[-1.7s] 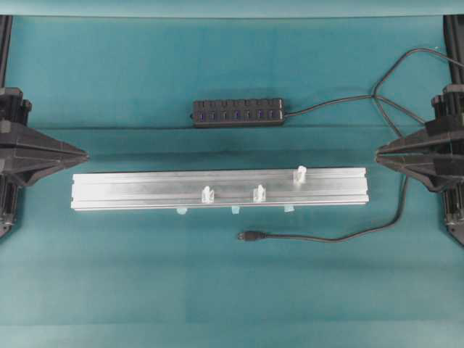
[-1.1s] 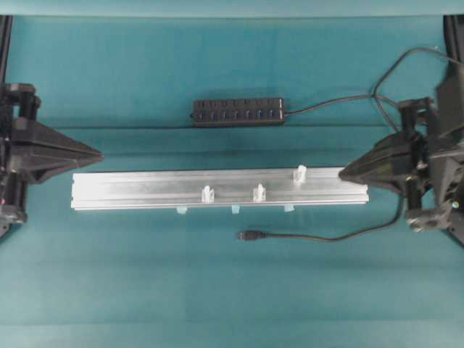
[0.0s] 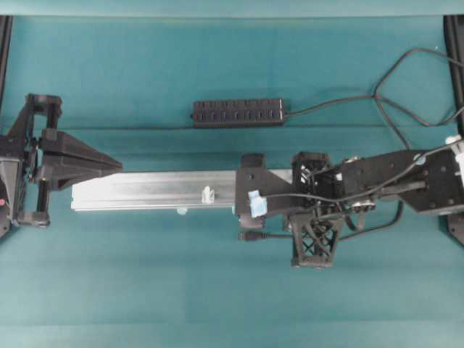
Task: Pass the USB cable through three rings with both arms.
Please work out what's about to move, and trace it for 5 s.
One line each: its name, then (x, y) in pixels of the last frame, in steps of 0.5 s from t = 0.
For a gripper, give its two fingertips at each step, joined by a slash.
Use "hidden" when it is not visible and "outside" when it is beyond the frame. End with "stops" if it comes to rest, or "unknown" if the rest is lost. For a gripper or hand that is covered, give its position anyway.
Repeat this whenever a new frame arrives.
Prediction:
black USB cable: (401, 197) (401, 197) (401, 197) (401, 197) (401, 197) (401, 197) (401, 197) (401, 197) (401, 198) (402, 197) (410, 187)
robot's right gripper: (284, 222)/(284, 222) (274, 246)/(275, 206) (269, 249)/(269, 205) (267, 252)/(267, 209) (269, 254)/(269, 213) (271, 256)/(272, 215) (276, 257)/(276, 217) (274, 244)/(275, 231) (274, 242)/(274, 241) (272, 242)/(272, 241) (285, 235)/(285, 233)

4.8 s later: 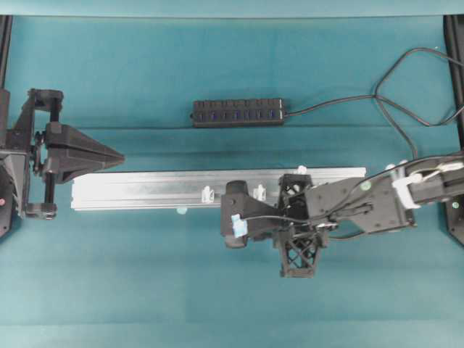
black USB cable: (406, 194) (418, 175) (429, 156) (429, 152) (429, 147) (427, 144) (424, 144) (422, 144) (421, 145) stops
robot's left gripper: (121, 156)/(121, 158) (121, 155)/(121, 157) (121, 155)/(121, 156) (123, 151)/(123, 153) (143, 153)/(143, 154) (157, 152)/(157, 153) (175, 146)/(175, 147) (225, 122)/(232, 169) (266, 136)/(273, 176) (278, 144)/(285, 182) (292, 151)/(298, 189)
robot's right gripper: (278, 238)/(278, 236) (293, 223)/(293, 222) (334, 189)/(334, 188) (362, 175)/(362, 174) (344, 172)/(344, 171) (324, 174)/(324, 173) (313, 174)/(314, 173) (313, 176)/(313, 175) (314, 177)/(314, 176) (310, 176)/(310, 175) (308, 176)/(308, 175)

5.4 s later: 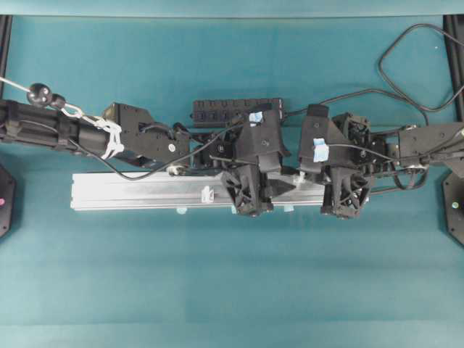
black USB cable: (419, 146) (419, 146) (418, 146) (414, 146) (409, 144) (404, 142) (403, 142) (404, 143) (406, 145) (408, 147) (411, 150)
robot's left gripper: (292, 153)/(298, 191) (293, 165)/(296, 181) (293, 168)/(295, 179) (282, 166)/(284, 177) (271, 159)/(273, 170) (269, 153)/(271, 164) (269, 153)/(270, 165) (264, 153)/(265, 165) (261, 156)/(263, 167) (240, 145)/(245, 178) (228, 145)/(232, 180)
robot's right gripper: (307, 175)/(308, 174) (308, 175)/(308, 174) (308, 175)/(308, 174) (310, 193)/(315, 158) (306, 195)/(312, 152) (282, 184)/(289, 140) (271, 178)/(276, 145) (270, 159)/(270, 157) (275, 165)/(275, 163) (291, 176)/(291, 175) (294, 180)/(294, 179)

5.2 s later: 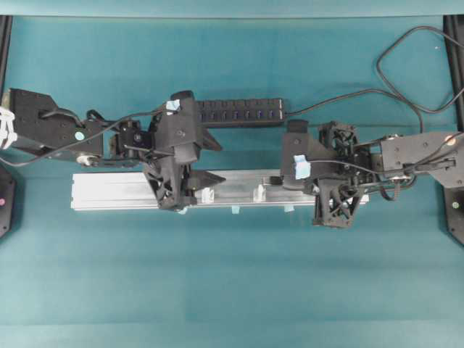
black USB cable: (412, 151) (416, 153) (416, 154) (417, 155) (414, 157) (408, 158) (404, 160) (399, 161) stops
robot's left gripper: (223, 146)/(227, 181) (221, 146)/(225, 181) (220, 146)/(225, 181) (220, 147)/(224, 181) (219, 147)/(223, 181) (218, 147)/(222, 181) (219, 150)/(223, 183) (232, 166)/(235, 201) (242, 176)/(244, 210) (253, 182)/(254, 205) (251, 189)/(251, 200)
robot's right gripper: (300, 185)/(300, 185) (312, 192)/(312, 192) (312, 195)/(312, 194) (310, 200)/(310, 199) (301, 200)/(301, 199) (289, 199)/(289, 198) (282, 201)/(282, 200) (269, 201)/(269, 201) stops

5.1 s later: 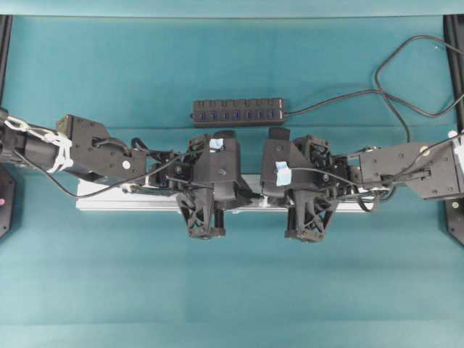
black USB cable: (399, 161) (394, 161) (392, 161) (392, 161) (392, 161) (389, 162) (389, 162) (386, 162) (383, 162) (379, 162) (374, 162)
robot's left gripper: (251, 188)/(252, 199) (243, 185)/(244, 196) (243, 184)/(243, 195) (243, 182)/(244, 193) (242, 182)/(242, 193) (234, 182)/(234, 194) (232, 183)/(232, 195) (219, 166)/(223, 207) (180, 162)/(182, 202) (173, 162)/(175, 202) (173, 162)/(175, 202)
robot's right gripper: (272, 201)/(272, 200) (281, 219)/(285, 178) (248, 207)/(252, 169) (245, 207)/(249, 172) (240, 192)/(240, 187) (240, 192)/(240, 190) (240, 193)/(240, 192) (247, 195)/(247, 194) (241, 198)/(241, 197) (243, 201)/(243, 200) (229, 202)/(229, 201)

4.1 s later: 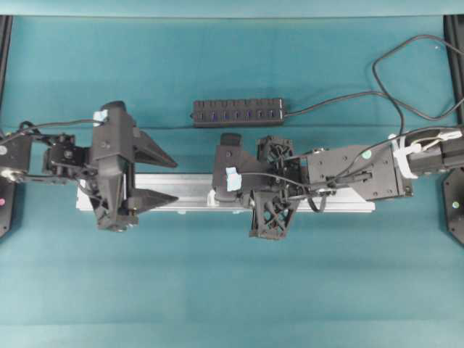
black USB cable: (383, 162) (378, 162) (373, 162) (368, 162) (367, 162) (367, 162) (367, 162) (366, 162) (364, 163) (357, 164) (343, 165)
robot's left gripper: (175, 162)/(177, 202) (173, 162)/(175, 202) (172, 162)/(174, 202) (174, 170)/(176, 208) (186, 174)/(188, 211) (204, 182)/(206, 216) (208, 193)/(208, 204) (207, 193)/(208, 204) (198, 200)/(199, 211) (183, 198)/(184, 209) (165, 193)/(165, 205)
robot's right gripper: (242, 198)/(242, 197) (242, 202)/(242, 201) (227, 202)/(227, 201) (221, 202)/(221, 200) (218, 201)/(219, 200) (218, 201)/(218, 200) (217, 201)/(218, 200) (218, 201)/(218, 200) (218, 221)/(223, 180) (239, 211)/(244, 166) (270, 182)/(279, 138)

